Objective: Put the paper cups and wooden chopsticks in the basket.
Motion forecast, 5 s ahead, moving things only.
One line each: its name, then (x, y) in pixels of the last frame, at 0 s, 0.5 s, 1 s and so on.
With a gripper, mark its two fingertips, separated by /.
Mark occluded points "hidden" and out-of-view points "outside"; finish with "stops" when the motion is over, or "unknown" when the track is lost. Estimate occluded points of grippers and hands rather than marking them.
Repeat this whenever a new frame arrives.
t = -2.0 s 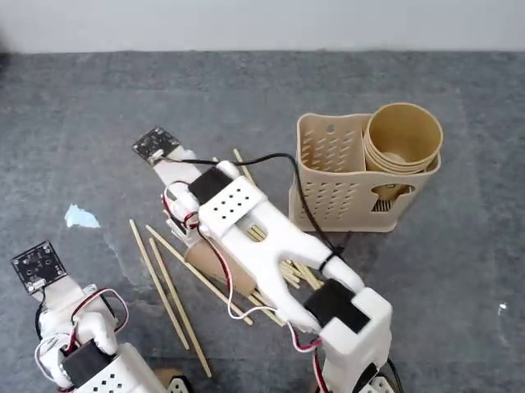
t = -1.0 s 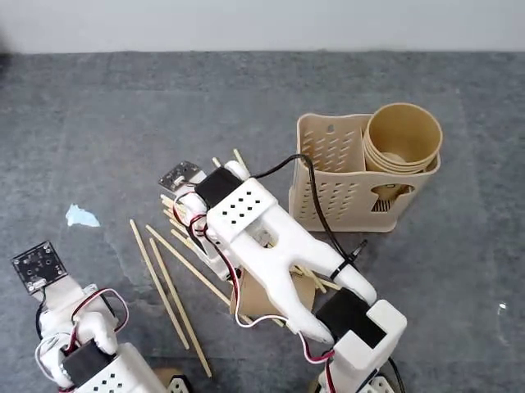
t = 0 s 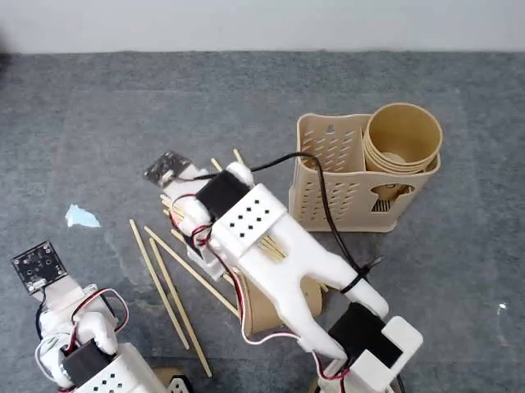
brown paper cup: (281, 300) (281, 314) (279, 272) (277, 230) (275, 188) (358, 111) (389, 109) (395, 122) (398, 133) (401, 140) (401, 139)
wooden chopstick: (274, 264) (285, 269) stops
right gripper: (249, 283)/(258, 275) (255, 300)/(262, 294) (270, 254)/(277, 248) (284, 207)/(292, 201) (299, 160)/(307, 155) (397, 87)/(406, 86) (422, 98)/(432, 98) (403, 117)/(415, 116) (377, 132)/(393, 129) (376, 142)/(393, 141) (393, 146)/(409, 147)

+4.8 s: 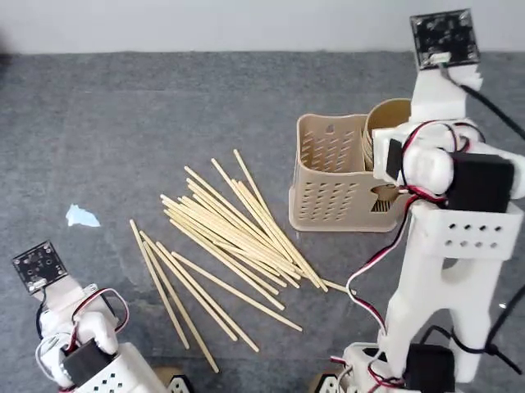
wooden chopstick: (267, 210) (267, 210) (267, 210) (267, 210) (267, 210) (267, 210) (267, 210) (266, 210) (263, 210) (245, 212) (229, 204)
wooden chopstick: (256, 214) (256, 214) (256, 214) (256, 214) (256, 214) (256, 214) (256, 214) (255, 214) (253, 215) (243, 219) (240, 221)
wooden chopstick: (276, 233) (276, 233) (276, 233) (276, 233) (276, 233) (276, 233) (276, 233) (274, 233) (268, 232) (251, 229) (243, 227)
wooden chopstick: (237, 214) (237, 214) (237, 214) (237, 214) (237, 214) (237, 214) (237, 214) (237, 214) (237, 214) (229, 220) (227, 221)
wooden chopstick: (283, 236) (283, 236) (283, 236) (283, 236) (283, 236) (283, 236) (283, 236) (281, 236) (276, 237) (262, 240) (260, 240)
wooden chopstick: (240, 225) (240, 225) (240, 225) (240, 225) (240, 225) (240, 225) (240, 225) (240, 225) (239, 226) (233, 230) (231, 232)
wooden chopstick: (245, 231) (245, 231) (245, 231) (245, 231) (245, 231) (245, 231) (245, 231) (244, 231) (242, 232) (234, 237) (231, 238)
wooden chopstick: (285, 269) (285, 269) (285, 269) (285, 269) (285, 269) (285, 269) (285, 269) (285, 269) (280, 273) (270, 285) (265, 291)
right gripper: (399, 144)/(415, 145) (384, 149)/(400, 149) (353, 148)/(369, 147) (321, 146)/(338, 145) (290, 171)/(307, 166) (258, 202)/(275, 194) (246, 218)/(264, 209) (251, 220)/(269, 211) (255, 217)/(268, 211) (242, 217)/(249, 213) (224, 203)/(231, 199)

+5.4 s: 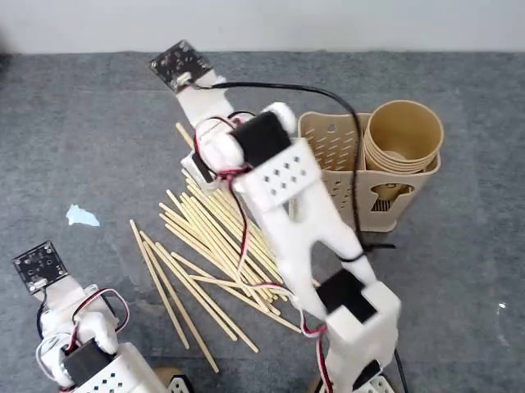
wooden chopstick: (225, 189) (257, 143) (384, 88) (399, 123) (397, 94) (410, 88) (401, 74) (364, 86) (333, 139) (324, 167) (322, 170)
right gripper: (213, 179)/(220, 174) (236, 110)/(247, 105) (374, 36)/(387, 35) (396, 74)/(411, 74) (394, 46)/(409, 45) (410, 41)/(423, 42) (406, 33)/(418, 35) (372, 36)/(390, 38) (309, 79)/(336, 74) (229, 174)/(253, 165) (229, 224)/(249, 213)

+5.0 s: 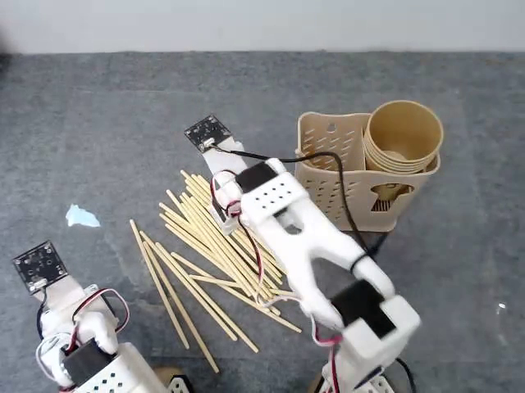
wooden chopstick: (244, 222) (242, 222) (240, 223) (237, 219) (212, 200) (197, 156) (211, 115) (260, 107) (305, 129) (332, 104) (337, 78)
wooden chopstick: (245, 226) (245, 226) (244, 227) (242, 224) (220, 206) (204, 163) (216, 123) (266, 118) (313, 148) (337, 120) (339, 89)
wooden chopstick: (231, 222) (232, 221) (234, 222) (237, 221) (215, 205) (201, 164) (214, 124) (263, 119) (308, 149) (333, 121) (335, 90)
wooden chopstick: (259, 246) (258, 246) (256, 246) (255, 244) (236, 232) (213, 226) (184, 231) (161, 243) stops
wooden chopstick: (265, 291) (265, 291) (265, 293) (264, 299) (259, 304) stops
right gripper: (229, 224)/(249, 213) (231, 229)/(250, 218) (234, 228)/(248, 220) (235, 225)/(244, 220) (216, 213)/(224, 208) (197, 165)/(206, 159) (204, 116)/(216, 110) (252, 106)/(266, 101) (300, 139)/(316, 135) (326, 104)/(342, 102) (330, 68)/(344, 67)

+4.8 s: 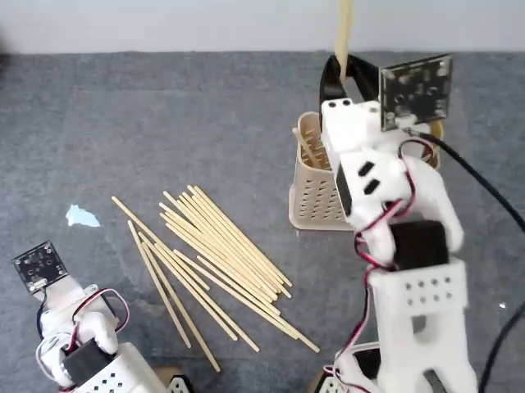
wooden chopstick: (340, 70) (331, 92) (327, 121) (323, 151) stops
wooden chopstick: (343, 80) (333, 103) (327, 129) (322, 155) stops
wooden chopstick: (339, 81) (330, 104) (324, 130) (318, 156) stops
wooden chopstick: (243, 236) (243, 236) (243, 236) (243, 236) (243, 236) (243, 236) (241, 233) (240, 229) (238, 223) (236, 199) (260, 143)
wooden chopstick: (236, 237) (236, 237) (236, 237) (236, 237) (237, 237) (239, 237) (241, 237) (243, 237) (246, 235) (251, 221) (274, 170)
right gripper: (333, 56)/(348, 55) (325, 86)/(338, 86) (281, 129)/(300, 124) (238, 173)/(262, 163) (226, 222)/(247, 211) (219, 235)/(238, 224) (224, 232)/(238, 223) (228, 229)/(238, 223) (233, 224)/(239, 219) (231, 201)/(239, 195) (246, 127)/(257, 121)

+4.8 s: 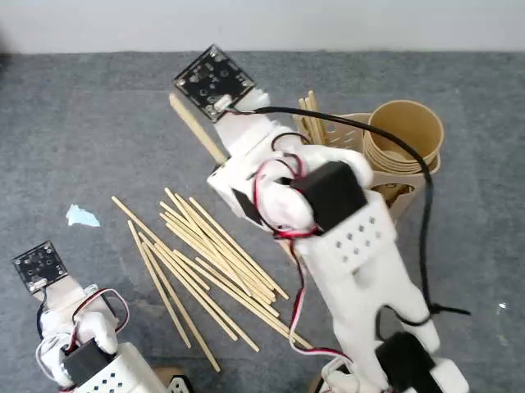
wooden chopstick: (234, 178) (300, 92) (330, 78) (329, 98) (324, 127) (317, 151) stops
wooden chopstick: (250, 201) (308, 124) (336, 151) (286, 202) (257, 233) (257, 233) (257, 233) (257, 233) (256, 233) (250, 235) (235, 241)
right gripper: (221, 169)/(230, 163) (284, 64)/(297, 59) (317, 42)/(331, 38) (321, 63)/(335, 60) (326, 77)/(344, 74) (292, 118)/(314, 111) (227, 198)/(247, 187) (218, 238)/(237, 225) (215, 246)/(235, 232) (213, 250)/(233, 235) (214, 257)/(228, 245)

